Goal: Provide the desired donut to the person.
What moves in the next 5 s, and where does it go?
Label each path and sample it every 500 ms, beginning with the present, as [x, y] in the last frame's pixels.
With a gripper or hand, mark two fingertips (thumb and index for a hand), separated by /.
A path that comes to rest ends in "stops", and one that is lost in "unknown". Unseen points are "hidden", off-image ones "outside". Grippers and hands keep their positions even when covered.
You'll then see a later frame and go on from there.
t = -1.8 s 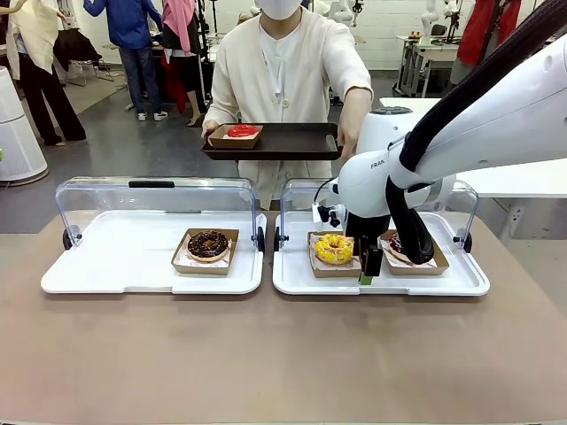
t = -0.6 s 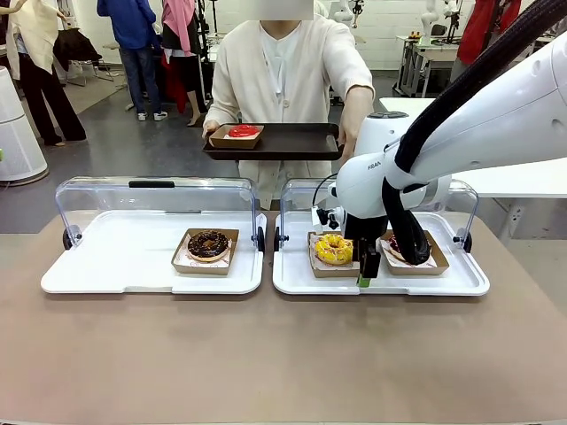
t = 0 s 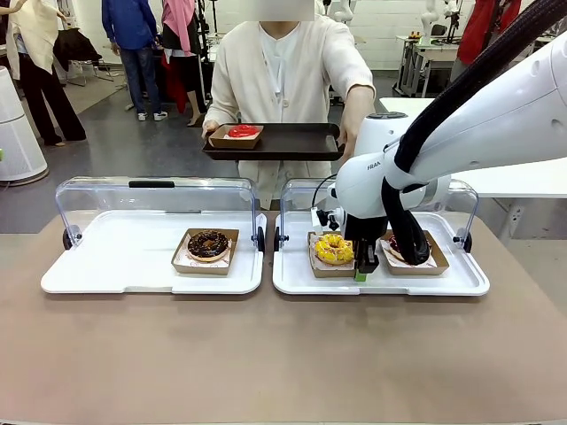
yellow donut in paper box: [335, 254] [333, 255] [336, 257] [342, 260] [351, 227] [360, 185] [359, 189] [358, 189] [358, 189] [352, 171] [331, 139]
red donut in paper box: [237, 136] [236, 137] [234, 138] [233, 140] [232, 139] [231, 137] [221, 135] [214, 157] stops
black serving tray: [273, 142] [272, 142] [271, 143] [270, 145] [270, 145] [270, 144] [267, 143] [263, 166] stops
hand on the left: [216, 127]/[208, 141] [215, 127]/[207, 141] [213, 128]/[205, 142] [210, 130]/[203, 143] [209, 129]/[202, 143] [208, 127]/[201, 142] [197, 120]/[187, 137] [183, 137]/[175, 155] stops
hand on the right: [340, 143]/[344, 163] [340, 143]/[343, 163] [339, 141]/[344, 159] [339, 137]/[345, 153] [337, 135]/[345, 151] [336, 134]/[345, 150] [340, 131]/[346, 149] [348, 151]/[355, 166] [349, 153]/[357, 168] [351, 152]/[357, 168] [352, 150]/[356, 169]
robot's right gripper: [359, 277]/[359, 279] [358, 277]/[358, 277] [354, 272]/[354, 273] [373, 277]/[374, 278] [394, 234]/[394, 235] [399, 202]/[399, 203] [398, 206]/[398, 206] [398, 206]/[398, 206] [398, 206]/[398, 206] [395, 197]/[395, 198] [363, 135]/[363, 136]

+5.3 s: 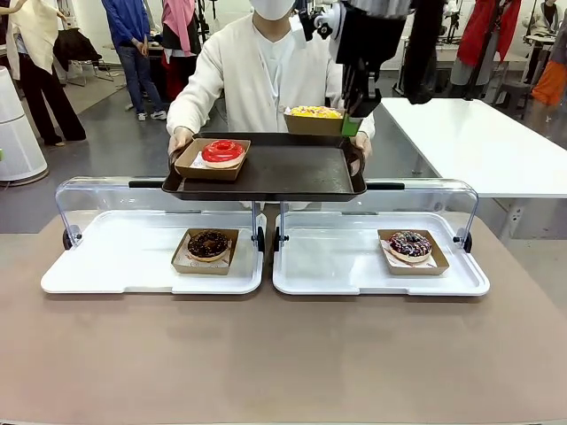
yellow donut in paper box: [315, 120] [304, 137] [303, 153] [306, 156] [308, 159] [309, 160] [308, 161] [307, 160] [309, 150] [324, 137] [370, 128]
red donut in paper box: [213, 158] [211, 158] [210, 158] [210, 158] [210, 158] [209, 159] [208, 159] [207, 158] [213, 147] [238, 133] [297, 129]
black serving tray: [264, 166] [263, 165] [261, 165] [261, 165] [261, 165] [261, 166] [260, 166] [259, 165] [263, 155] [283, 140] [337, 134]
hand on the left: [182, 139]/[174, 157] [180, 138]/[172, 156] [179, 138]/[171, 156] [179, 138]/[171, 156] [179, 139]/[171, 157] [178, 139]/[170, 157] [177, 140]/[169, 157] [175, 139]/[167, 156] [183, 131]/[175, 147] [210, 120]/[205, 135] [267, 121]/[271, 138]
hand on the right: [353, 149]/[355, 170] [352, 147]/[354, 169] [351, 147]/[353, 168] [351, 147]/[353, 168] [352, 147]/[353, 168] [351, 147]/[353, 168] [351, 148]/[352, 169] [349, 146]/[350, 168] [346, 134]/[348, 157] [353, 123]/[357, 141] [383, 116]/[395, 128]
robot's right gripper: [347, 133]/[347, 134] [331, 148]/[331, 148] [331, 162]/[331, 162] [333, 169]/[333, 169] [329, 154]/[334, 171] [326, 152]/[331, 171] [326, 148]/[333, 171] [346, 143]/[356, 168] [440, 169]/[457, 198] [467, 174]/[486, 204] [466, 175]/[485, 205]

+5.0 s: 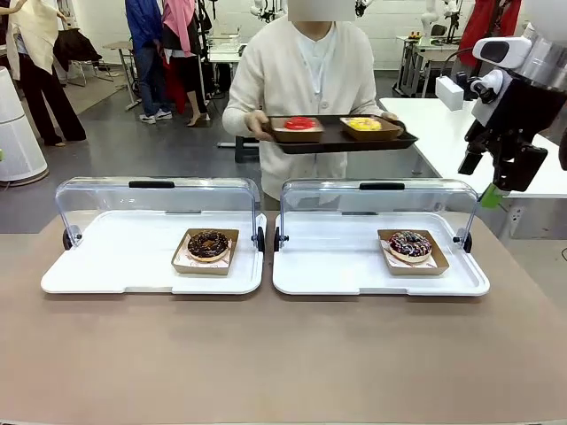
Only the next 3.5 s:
yellow donut in paper box: [370, 128] [414, 122] [422, 112] [429, 115] [450, 123] [469, 134] [475, 141] [476, 142]
red donut in paper box: [297, 129] [370, 134] [419, 128] [445, 133] [470, 142] [491, 154] [499, 160] [500, 161]
black serving tray: [337, 134] [396, 132] [423, 124] [439, 126] [462, 135] [481, 147] [487, 153] [488, 154]
hand on the left: [267, 121]/[271, 138] [346, 131]/[355, 146] [414, 133]/[414, 143] [448, 138]/[449, 147] [474, 149]/[474, 158] [495, 163]/[495, 172] [505, 170]/[503, 179] [506, 171]/[504, 180]
hand on the right: [383, 116]/[395, 128] [397, 109]/[415, 113] [395, 102]/[411, 103] [398, 105]/[413, 106] [417, 110]/[432, 112] [436, 121]/[450, 123] [443, 128]/[457, 130] [444, 128]/[458, 131]
robot's right gripper: [466, 175]/[485, 205] [466, 175]/[485, 205] [466, 175]/[485, 205] [490, 165]/[527, 193] outside [560, 172]/outside stops

